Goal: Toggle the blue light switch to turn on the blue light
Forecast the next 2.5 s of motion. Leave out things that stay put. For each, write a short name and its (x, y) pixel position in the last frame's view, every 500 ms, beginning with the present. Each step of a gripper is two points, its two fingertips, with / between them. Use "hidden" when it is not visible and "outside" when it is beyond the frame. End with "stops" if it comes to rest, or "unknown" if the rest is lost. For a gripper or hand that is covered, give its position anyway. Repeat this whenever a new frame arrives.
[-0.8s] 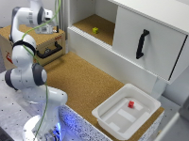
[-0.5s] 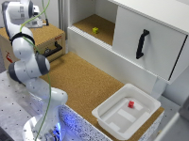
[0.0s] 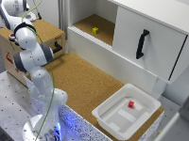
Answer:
gripper: (24, 24)/(12, 26) (20, 25)/(12, 26) (17, 27)/(16, 27) (19, 32)/(19, 32) (20, 33)/(20, 33) (21, 24)/(21, 24)

